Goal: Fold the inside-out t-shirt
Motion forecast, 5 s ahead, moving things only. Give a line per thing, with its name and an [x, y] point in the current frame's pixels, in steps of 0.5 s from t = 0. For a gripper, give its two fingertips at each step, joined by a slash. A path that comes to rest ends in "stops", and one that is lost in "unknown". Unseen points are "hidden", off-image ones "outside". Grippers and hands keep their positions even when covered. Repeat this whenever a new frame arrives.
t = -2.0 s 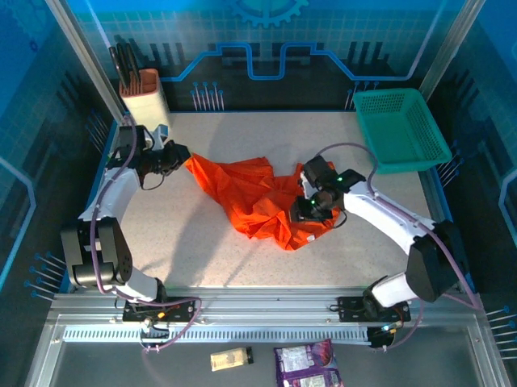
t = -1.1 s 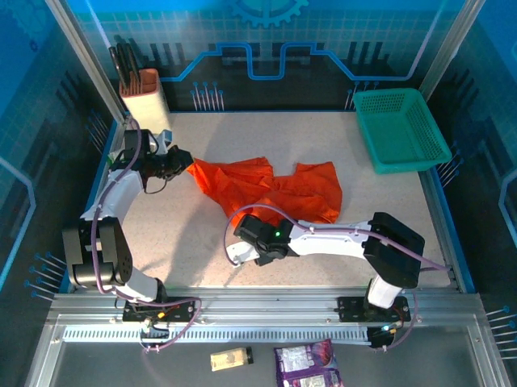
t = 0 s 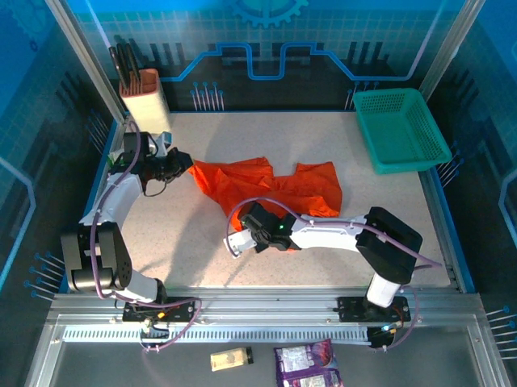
orange t-shirt: [273, 199] [269, 182] [263, 157] [264, 164] [275, 142] [284, 134] [283, 176] [282, 180] [282, 180] [281, 183] [282, 197]
robot's left gripper: [193, 163]/[194, 162] [192, 158]/[192, 158] [154, 111]/[154, 111] [136, 78]/[136, 78] [187, 79]/[187, 79] [179, 113]/[179, 113] [196, 197]/[202, 193] [243, 151]/[251, 152] [253, 142]/[263, 148] [246, 138]/[254, 144] [246, 144]/[248, 144]
robot's right gripper: [248, 232]/[247, 230] [261, 162]/[261, 162] [326, 113]/[326, 112] [362, 110]/[363, 109] [345, 92]/[346, 92] [348, 126]/[349, 125] [323, 210]/[333, 207] [312, 189]/[320, 189] [276, 189]/[285, 190] [271, 222]/[278, 222] [274, 247]/[280, 246]

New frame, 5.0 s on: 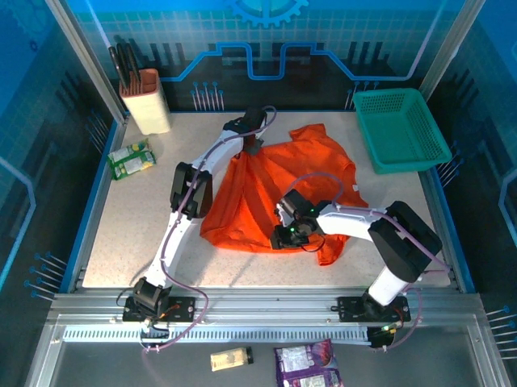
orange t-shirt: [282, 197] [283, 200] [286, 204] [288, 206] [287, 179] [285, 131] [268, 146] [283, 158] stops
robot's left gripper: [246, 143]/[248, 144] [249, 148]/[249, 148] [243, 180]/[243, 180] [250, 197]/[251, 197] [237, 179]/[237, 179] [182, 64]/[182, 64] [186, 183]/[190, 180] [203, 196]/[213, 195] [216, 172]/[227, 176] [210, 167]/[219, 172] [210, 177]/[210, 177]
robot's right gripper: [274, 247]/[280, 246] [290, 193]/[298, 194] [305, 144]/[317, 145] [291, 145]/[308, 143] [307, 139]/[308, 139] [374, 34]/[374, 34] [341, 162]/[345, 163] [331, 197]/[342, 200] [317, 198]/[335, 200] [328, 204]/[331, 204] [353, 198]/[353, 198]

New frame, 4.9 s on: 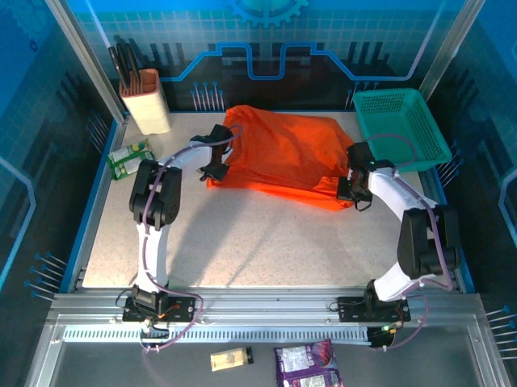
orange t-shirt: [284, 157] [280, 175] [281, 188] [281, 188] [281, 188] [279, 186] [279, 187] [276, 191] [273, 196] [271, 200] [273, 203]
robot's left gripper: [211, 174]/[211, 174] [194, 210]/[195, 209] [200, 210]/[207, 206] [213, 240]/[222, 237] [222, 234]/[222, 233] [209, 220]/[209, 220] [210, 221]/[210, 221] [209, 214]/[209, 214] [192, 186]/[192, 186] [191, 197]/[191, 197] [192, 203]/[192, 203]
robot's right gripper: [347, 197]/[347, 197] [351, 214]/[351, 214] [348, 214]/[358, 216] [348, 212]/[358, 214] [347, 212]/[357, 214] [336, 206]/[348, 207] [318, 207]/[329, 206] [329, 196]/[330, 196] [319, 229]/[323, 229] [315, 235]/[325, 234] [299, 252]/[310, 251]

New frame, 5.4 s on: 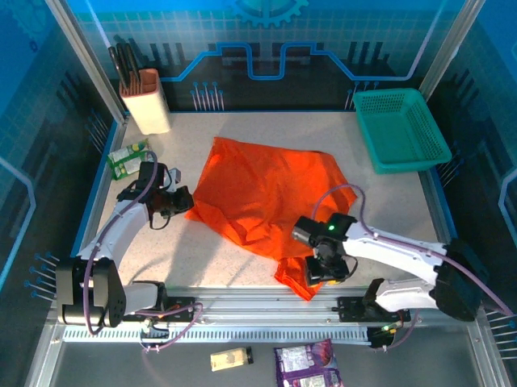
orange t-shirt: [274, 206] [274, 206] [274, 206] [274, 196] [274, 193] [274, 193] [274, 192] [278, 179] [307, 134] [289, 135] [298, 134]
robot's left gripper: [192, 203]/[192, 203] [191, 203]/[192, 203] [191, 203]/[191, 203] [195, 204]/[195, 204] [197, 202]/[197, 202] [197, 202]/[197, 202] [197, 202]/[197, 202] [195, 190]/[195, 190] [182, 105]/[182, 105] [173, 99]/[173, 99] [153, 77]/[153, 77]
robot's right gripper: [314, 284]/[329, 283] [324, 277]/[337, 282] [322, 264]/[331, 269] [329, 237]/[335, 241] [331, 228]/[341, 233] [333, 253]/[344, 256] [338, 255]/[341, 256] [343, 203]/[343, 204] [424, 78]/[425, 78] [441, 62]/[442, 62] [428, 67]/[429, 67]

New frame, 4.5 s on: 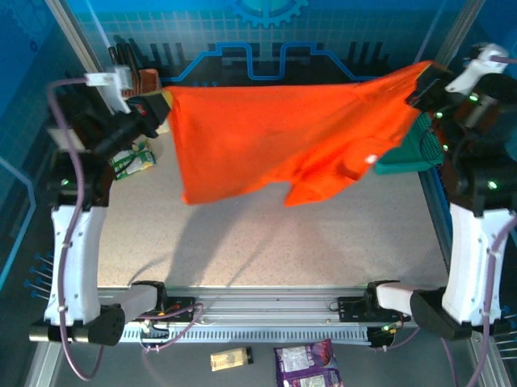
orange t-shirt: [288, 135] [298, 134] [279, 142] [281, 144] [281, 127] [266, 68] [257, 137] [258, 169] [257, 182] [258, 189] [260, 195]
robot's left gripper: [168, 93]/[168, 93] [153, 74]/[153, 74] [131, 101]/[132, 101] [145, 79]/[145, 79] [173, 55]/[173, 55] [145, 26]/[145, 26] [169, 157]/[169, 156] [176, 213]/[176, 213] [164, 225]/[171, 216] [178, 212]/[187, 204] [185, 228]/[193, 220]
robot's right gripper: [429, 68]/[430, 68] [430, 66]/[431, 66] [447, 88]/[448, 88] [423, 57]/[424, 57] [377, 34]/[378, 34] [369, 22]/[370, 22] [331, 162]/[332, 162] [325, 218]/[325, 219] [326, 238]/[333, 241] [296, 234]/[310, 235] [284, 248]/[302, 249]

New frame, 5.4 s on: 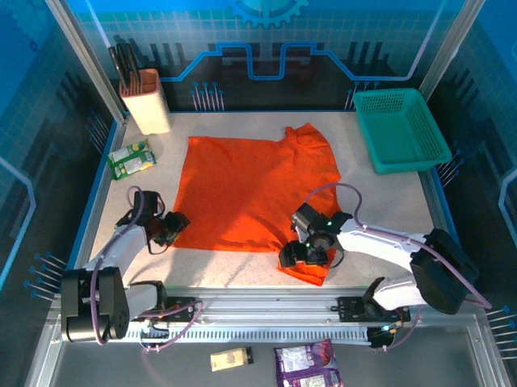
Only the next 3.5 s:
orange t-shirt: [261, 199] [261, 200] [259, 205] [257, 208] stops
robot's left gripper: [179, 233]/[187, 225] [187, 219]/[194, 211] [180, 237]/[186, 228] [186, 220]/[191, 213] [187, 227]/[192, 221] stops
robot's right gripper: [285, 264]/[305, 264] [306, 212]/[324, 218] [317, 218]/[335, 228] [305, 157]/[319, 164] [290, 121]/[300, 128] [295, 128]/[306, 136] [298, 127]/[309, 135] [284, 119]/[293, 128]

